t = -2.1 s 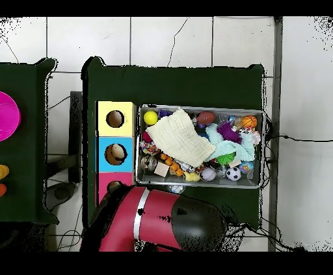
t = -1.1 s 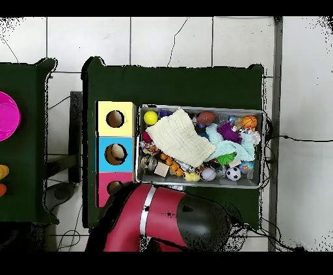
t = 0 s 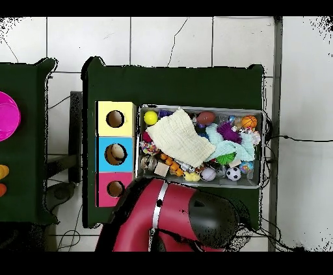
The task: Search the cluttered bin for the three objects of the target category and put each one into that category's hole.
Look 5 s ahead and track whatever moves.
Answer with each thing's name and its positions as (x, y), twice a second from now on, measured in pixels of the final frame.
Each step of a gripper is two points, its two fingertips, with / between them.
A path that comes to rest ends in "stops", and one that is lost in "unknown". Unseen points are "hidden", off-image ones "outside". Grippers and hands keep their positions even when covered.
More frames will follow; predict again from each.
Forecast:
clear plastic toy with blue filling: hidden hidden hidden hidden hidden hidden (176, 188) (176, 189) (174, 190) (173, 192) (171, 194)
robot gripper: (176, 189)/(183, 190) (177, 189)/(183, 190) (177, 189)/(183, 190) (177, 189)/(183, 190) (177, 189)/(183, 190) (177, 190)/(182, 191) (176, 192)/(181, 193) (174, 194)/(180, 195) (173, 196)/(178, 197) (170, 198)/(175, 199) (168, 200)/(173, 201)

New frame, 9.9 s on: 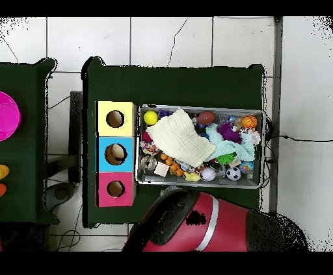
robot gripper: (167, 203)/(172, 205) (166, 203)/(171, 205) (166, 202)/(171, 205) (166, 202)/(171, 204) (165, 202)/(171, 204) (165, 202)/(171, 204) (165, 202)/(170, 204) (164, 202)/(169, 204) (163, 202)/(168, 204) (161, 202)/(166, 204) (160, 202)/(165, 204)

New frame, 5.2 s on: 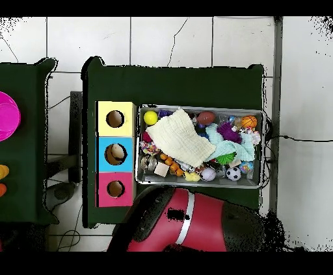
robot gripper: (160, 202)/(165, 203) (160, 201)/(165, 203) (160, 202)/(165, 203) (159, 203)/(164, 204) (158, 205)/(163, 206) (157, 206)/(162, 207) (157, 204)/(162, 205) (157, 200)/(162, 202) (158, 196)/(163, 198) (161, 193)/(166, 195) (163, 192)/(168, 194)

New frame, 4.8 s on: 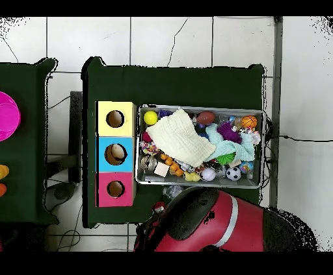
robot gripper: (163, 192)/(168, 194) (163, 192)/(169, 194) (163, 192)/(169, 194) (163, 192)/(169, 194) (163, 192)/(169, 194) (163, 193)/(169, 195) (162, 194)/(167, 196) (154, 209)/(160, 210) (142, 224)/(148, 226) (145, 221)/(150, 222) (154, 206)/(159, 207)

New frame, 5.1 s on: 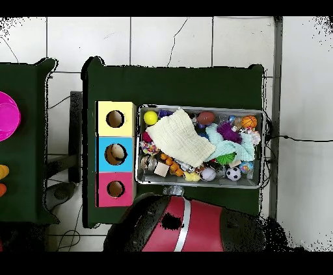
robot gripper: (156, 202)/(161, 203) (159, 198)/(164, 199) (160, 196)/(165, 198) (160, 197)/(165, 198) (159, 197)/(164, 198) (159, 197)/(164, 198) (159, 197)/(164, 198) (159, 198)/(164, 199) (159, 198)/(164, 199) (159, 199)/(164, 200) (156, 212)/(161, 213)

